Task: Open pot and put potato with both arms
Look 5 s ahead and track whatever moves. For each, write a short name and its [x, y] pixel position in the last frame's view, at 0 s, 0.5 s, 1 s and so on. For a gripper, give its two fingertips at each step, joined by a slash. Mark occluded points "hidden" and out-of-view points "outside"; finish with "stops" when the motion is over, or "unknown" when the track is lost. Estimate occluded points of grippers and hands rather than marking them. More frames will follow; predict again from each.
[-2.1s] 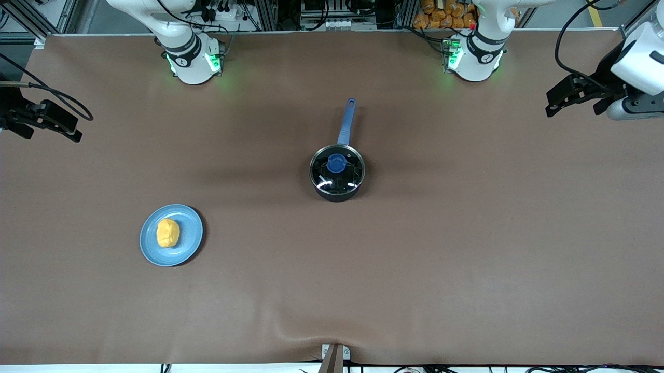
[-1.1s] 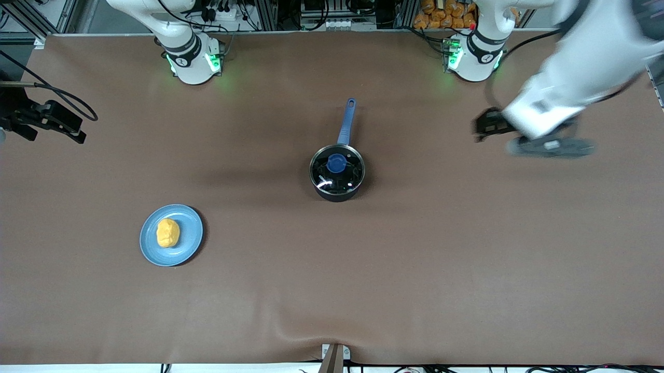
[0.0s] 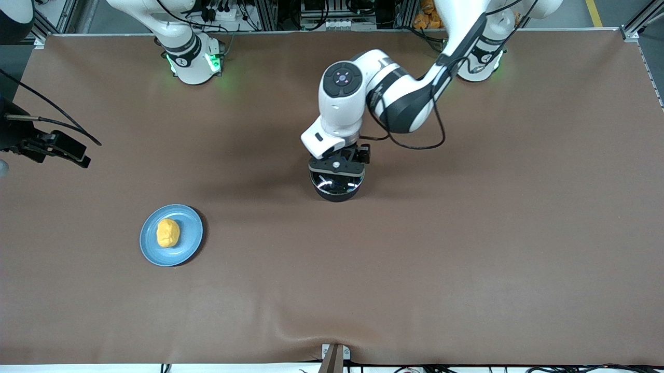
glass pot lid with blue knob: [337, 169] [337, 169] [337, 169] [337, 169] [337, 169] [337, 169] [350, 169] [382, 171] [455, 190] [474, 197] [484, 201]
yellow potato: [168, 232] [168, 232] [168, 232] [168, 232] [168, 232] [168, 232] [169, 232] [170, 233] [216, 223] [253, 210] [288, 197]
robot's left gripper: [323, 160]/[355, 164] [320, 165]/[349, 168] [323, 161]/[351, 164] [323, 157]/[348, 161] [326, 158]/[346, 161] [327, 159]/[345, 161] [329, 157]/[348, 159] [366, 155]/[387, 155] [449, 181]/[472, 180] [501, 198]/[521, 197] [495, 198]/[513, 198]
robot's right gripper: [45, 160]/[87, 164] [57, 167]/[96, 172] [118, 207]/[151, 210] [141, 222]/[170, 224] [145, 222]/[172, 226] [154, 227]/[180, 229] [161, 229]/[178, 230] [165, 229]/[180, 230] [207, 217]/[224, 220] [282, 202]/[300, 205] [308, 190]/[325, 192]

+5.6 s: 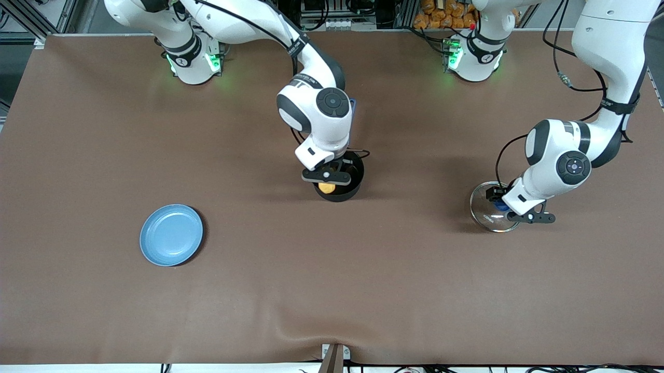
robot's left gripper: [492, 199]/[515, 200] [512, 210]/[544, 211] [543, 186]/[584, 187] [552, 161]/[596, 162] [547, 157]/[591, 158] [543, 156]/[588, 157] [551, 139]/[597, 141] [551, 126]/[598, 128] stops
robot's right gripper: [319, 175]/[335, 176] [322, 172]/[338, 173] [325, 176]/[340, 177] [320, 175]/[347, 176] [298, 169]/[329, 172] [197, 157]/[235, 160] [80, 157]/[123, 160] [23, 139]/[62, 146] [18, 136]/[57, 143] [18, 135]/[58, 142] [13, 142]/[55, 143]

